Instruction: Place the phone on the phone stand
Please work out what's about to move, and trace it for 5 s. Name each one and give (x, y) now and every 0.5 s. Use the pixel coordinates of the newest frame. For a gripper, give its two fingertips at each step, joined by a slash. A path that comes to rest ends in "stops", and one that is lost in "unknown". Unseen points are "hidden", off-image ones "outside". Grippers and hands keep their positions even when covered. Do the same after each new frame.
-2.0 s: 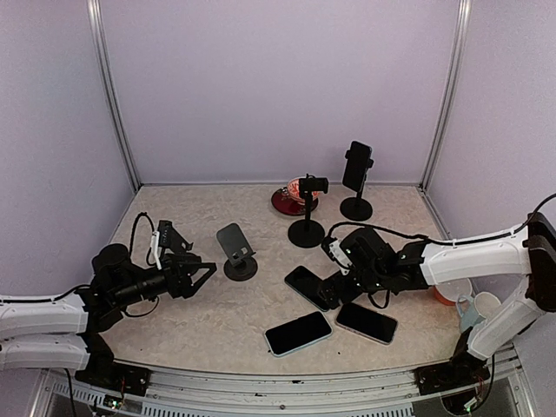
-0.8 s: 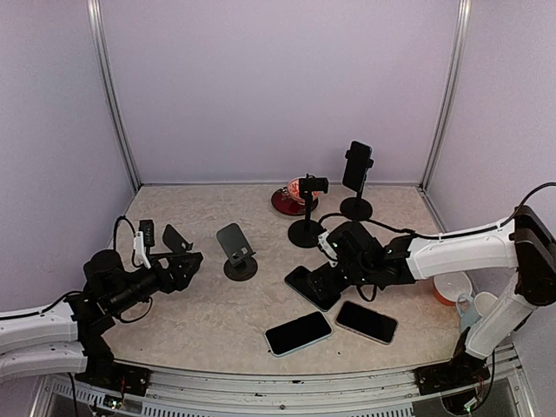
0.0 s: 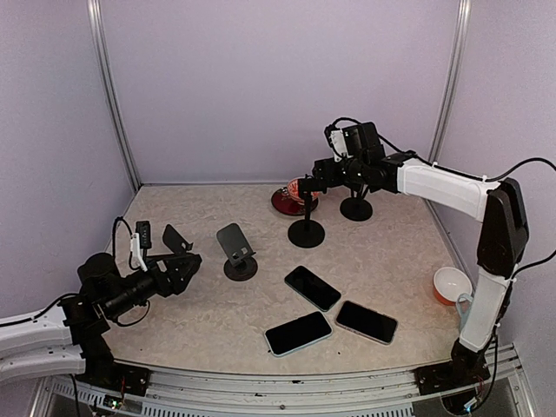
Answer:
black clamp phone stand with round base: (308, 214) (308, 214) (308, 214) (297, 221) (284, 231) (271, 243) (258, 258) (253, 268) (251, 271) stops
robot's left gripper: (181, 256)/(199, 257) (181, 258)/(200, 260) (186, 259)/(205, 261) (185, 258)/(203, 259) (186, 259)/(205, 261) (187, 259)/(206, 260) (184, 258)/(202, 259) (182, 257)/(199, 259) (183, 261)/(201, 262) (189, 265)/(207, 267) (190, 265)/(209, 267)
robot's right gripper: (314, 173)/(339, 168) (315, 176)/(339, 171) (321, 188)/(343, 181) (319, 188)/(331, 184) (312, 190)/(314, 189) (278, 208)/(281, 206) (267, 224)/(269, 222) (259, 234)/(261, 232) (252, 237)/(264, 227) (262, 227)/(288, 208) (269, 220)/(298, 201)

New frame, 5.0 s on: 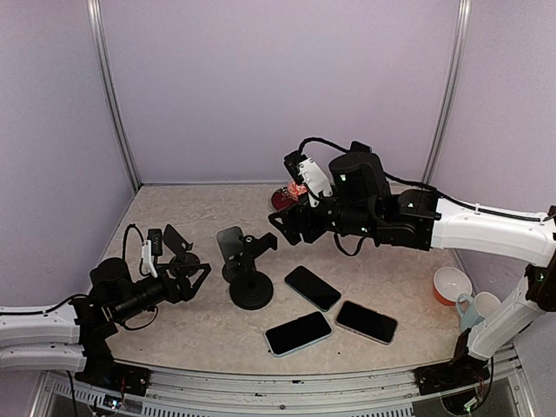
robot's right gripper: (270, 219)/(298, 200) (267, 226)/(294, 206) (265, 230)/(292, 210) (264, 232)/(291, 213) (264, 233)/(291, 214) (274, 240)/(297, 215) (302, 306)/(317, 275) (320, 308)/(341, 278) (308, 295)/(330, 271) (306, 300)/(327, 278) (300, 296)/(318, 277)

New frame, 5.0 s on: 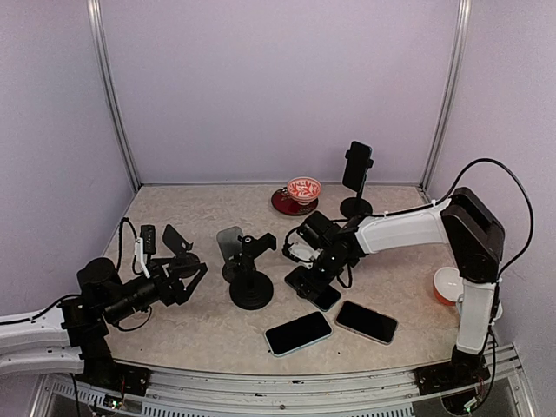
black phone with dark teal edge: (313, 288) (313, 284) (320, 264) (335, 219) (327, 216) (321, 221) (317, 225) (314, 229) (312, 230) (309, 229) (302, 230)
robot's left gripper: (188, 260)/(205, 266) (189, 262)/(208, 269) (191, 258)/(208, 266) (227, 253)/(250, 274) (287, 260)/(322, 285) (295, 251)/(330, 273) (299, 254)/(326, 268) (307, 257)/(323, 267) (312, 261)/(314, 262) (311, 262)/(313, 263) (303, 262)/(305, 263)
robot's right gripper: (300, 295)/(317, 277) (302, 294)/(317, 278) (307, 266)/(326, 251) (324, 213)/(346, 204) (312, 212)/(334, 203) (307, 227)/(327, 217) (304, 227)/(323, 217) (301, 232)/(320, 221) (306, 226)/(319, 219) (300, 232)/(319, 220) (298, 237)/(322, 216)

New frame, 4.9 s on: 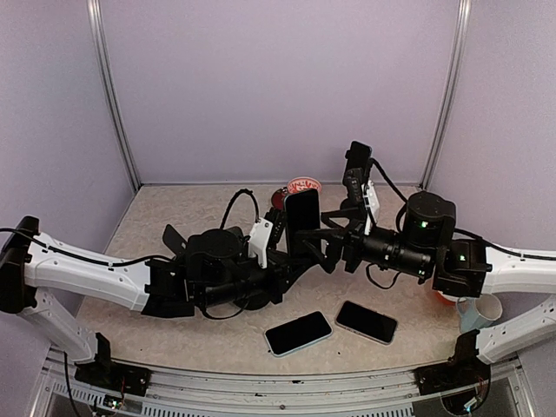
black phone with dark teal edge: (303, 228) (292, 247) (300, 268) (303, 279) (305, 286) (305, 287) (304, 286) (305, 285) (307, 284) (310, 282) (312, 277)
robot's left gripper: (306, 261)/(308, 263) (295, 280)/(296, 282) (300, 303)/(300, 306) (301, 315)/(301, 318) (301, 319)/(301, 322) (301, 317)/(301, 319) (300, 315)/(301, 317) (299, 312)/(300, 316) (295, 288)/(303, 314) (288, 277)/(300, 313) (234, 241)/(253, 265)
robot's right gripper: (297, 237)/(321, 218) (320, 224)/(340, 200) (284, 270)/(287, 243) (283, 269)/(280, 244) (281, 268)/(276, 251) (281, 269)/(276, 249) (280, 270)/(275, 251) (279, 267)/(275, 249) (283, 267)/(282, 250) (285, 262)/(285, 246) (291, 251)/(294, 236)

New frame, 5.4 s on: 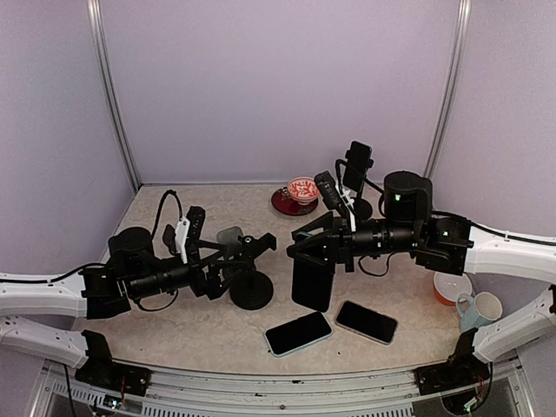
black clamp phone stand with round base: (252, 274) (252, 274) (252, 274) (254, 272) (258, 269) (253, 272) (253, 272) (252, 272) (252, 272) (257, 286) (263, 304)
black phone with dark teal edge: (314, 272) (313, 273) (311, 275) (305, 284) (297, 298) (302, 280) (306, 276) (310, 274) (311, 273) (298, 283) (280, 296)
robot's left gripper: (226, 248)/(246, 266) (232, 255)/(252, 271) (237, 253)/(254, 266) (241, 254)/(258, 266) (260, 287)/(275, 295) (259, 263)/(275, 274) (242, 250)/(260, 263) (239, 249)/(258, 264) (246, 249)/(257, 259) (252, 256)/(257, 262) (253, 270)/(255, 277)
robot's right gripper: (289, 250)/(294, 236) (288, 251)/(293, 237) (286, 254)/(292, 241) (285, 255)/(291, 243) (272, 280)/(278, 270) (277, 261)/(284, 250) (282, 254)/(289, 243) (286, 251)/(292, 239) (287, 254)/(294, 242) (281, 252)/(286, 238) (257, 286)/(248, 263)

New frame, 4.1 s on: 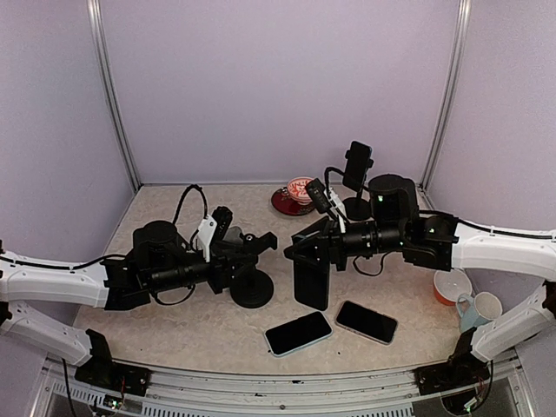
black clamp phone stand with round base: (252, 272) (258, 291) (265, 309) (268, 321) (270, 332) (268, 331) (262, 324) (259, 324) (255, 321) stops
black phone with dark teal edge: (311, 273) (293, 286) (275, 299) (267, 305) (259, 309) (259, 308) (264, 304) (257, 305) (249, 304) (247, 302) (245, 301)
robot's left gripper: (249, 251)/(256, 259) (253, 260)/(256, 266) (254, 275)/(255, 283) (253, 289)/(251, 297) (255, 301)/(253, 310) (253, 299)/(250, 308) (254, 292)/(253, 301) (247, 296)/(246, 305) (250, 286)/(251, 294) stops
robot's right gripper: (286, 252)/(293, 240) (277, 256)/(279, 241) (250, 299)/(234, 274) (251, 308)/(229, 284) (238, 308)/(217, 287) (241, 309)/(220, 289) (247, 298)/(230, 277) (260, 279)/(258, 277) (257, 281)/(255, 279) (254, 276)/(252, 273) (248, 278)/(246, 276)

